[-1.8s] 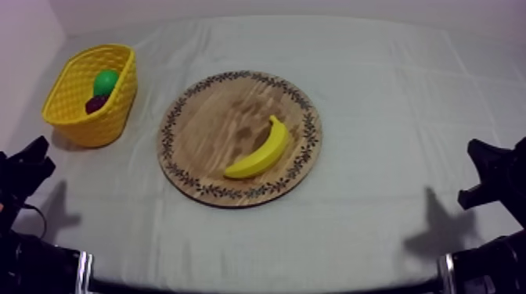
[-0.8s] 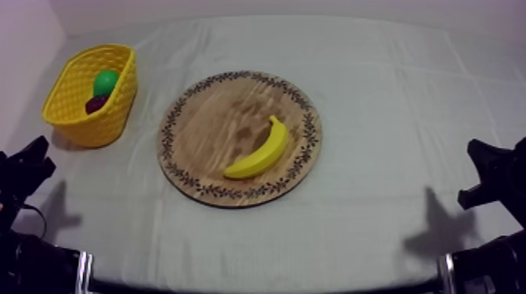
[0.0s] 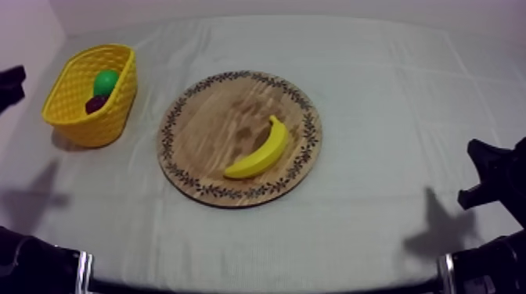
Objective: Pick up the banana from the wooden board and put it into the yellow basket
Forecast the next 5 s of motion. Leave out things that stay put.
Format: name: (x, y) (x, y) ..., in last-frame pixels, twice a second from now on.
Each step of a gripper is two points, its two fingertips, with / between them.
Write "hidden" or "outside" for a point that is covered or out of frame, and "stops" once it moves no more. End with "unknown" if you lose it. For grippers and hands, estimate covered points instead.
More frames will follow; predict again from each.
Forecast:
robot's left gripper: (19, 79)/(19, 79) outside outside (168, 42)/(168, 42) (193, 54)/(197, 57) (160, 57)/(195, 103) (175, 71)/(209, 115) (206, 89)/(238, 131) (226, 104)/(257, 148) (240, 117)/(270, 160) (240, 124)/(269, 161)

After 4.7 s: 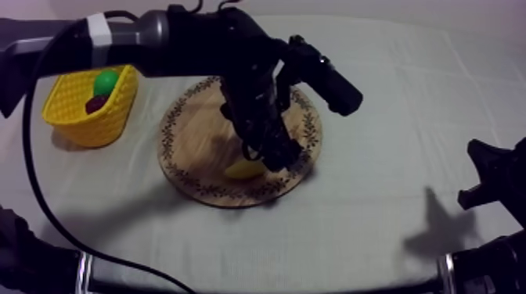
yellow banana: (262, 154) (262, 154) (262, 154) (264, 149) (262, 143) (240, 117) (167, 85) (107, 56) (85, 24) (82, 31) (81, 57)
robot's left gripper: (240, 121)/(269, 162) (242, 128)/(269, 163) (243, 132)/(267, 163) (251, 138)/(263, 158) (253, 138)/(261, 153) (231, 109)/(240, 123) (156, 82)/(166, 95) (90, 58)/(103, 66) (77, 23)/(90, 27) (73, 29)/(85, 32) (79, 57)/(91, 60)

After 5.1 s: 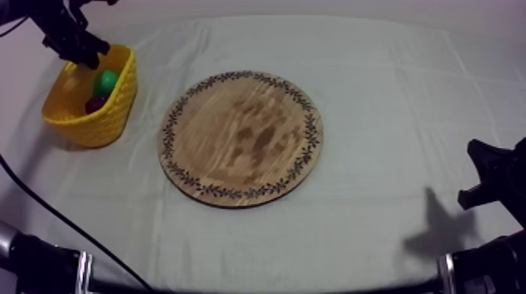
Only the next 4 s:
yellow banana: (81, 63) (80, 76) (82, 88) (83, 94) stops
robot's left gripper: (80, 63)/(91, 66) (80, 76)/(91, 79) (66, 75)/(93, 79) (56, 64)/(88, 67) (32, 42)/(46, 43) (4, 46)/(4, 46) (3, 105)/(3, 105) (28, 146)/(28, 146) (28, 151)/(28, 151)

